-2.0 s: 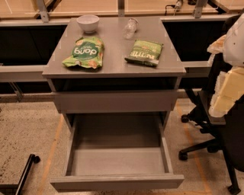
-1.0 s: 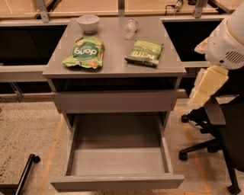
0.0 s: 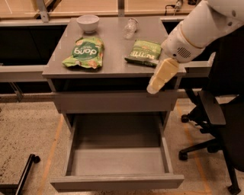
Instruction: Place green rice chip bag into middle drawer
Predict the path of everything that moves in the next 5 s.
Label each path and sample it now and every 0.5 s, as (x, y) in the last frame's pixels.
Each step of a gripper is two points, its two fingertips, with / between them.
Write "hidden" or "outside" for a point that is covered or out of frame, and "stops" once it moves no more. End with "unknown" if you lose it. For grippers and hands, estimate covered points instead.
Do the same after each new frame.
robot gripper: (151, 91)/(152, 84) (144, 88)/(145, 80) (132, 80)/(133, 73) (118, 72)/(120, 67) (108, 70)/(109, 66) (98, 68)/(98, 64) (87, 64)/(88, 62) (79, 62)/(83, 62) (74, 59)/(79, 61) (78, 54)/(80, 57) (83, 50)/(84, 53)

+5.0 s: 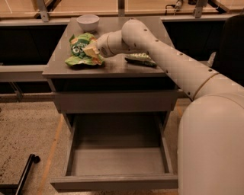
green rice chip bag: (84, 50) (84, 50) (83, 51) (87, 52) (91, 54) (94, 56) (94, 62) stops
robot gripper: (83, 50)/(84, 53) (83, 50)/(84, 53) (83, 51)/(84, 54) (86, 50)/(87, 53) (90, 49)/(91, 53) (92, 50)/(93, 54) (92, 54)/(93, 58) (92, 55)/(93, 58) (88, 60)/(90, 60) (83, 67)/(87, 63) (82, 72)/(86, 66)

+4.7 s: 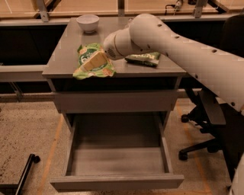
green rice chip bag: (94, 62) (94, 62) (94, 62) (93, 62) (92, 61) (93, 59) (104, 61) (115, 66) (120, 75) (122, 86) (116, 103)
robot gripper: (82, 69)/(86, 64) (82, 73)/(85, 67) (82, 76)/(85, 71) (83, 77)/(85, 73) (84, 72)/(86, 72) (87, 68)/(89, 70) (97, 70)/(99, 72) (108, 75)/(110, 77) (113, 84)/(115, 85) (115, 95)/(117, 96) (110, 111)/(112, 112)

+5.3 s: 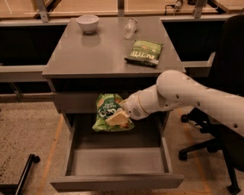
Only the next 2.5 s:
green rice chip bag: (112, 113) (110, 116) (109, 128) (110, 141) (112, 150) (111, 154)
robot gripper: (107, 121)/(109, 123) (105, 124)/(107, 125) (104, 136)/(106, 137) (106, 149)/(107, 150) (108, 157)/(109, 157) (106, 159)/(108, 159)

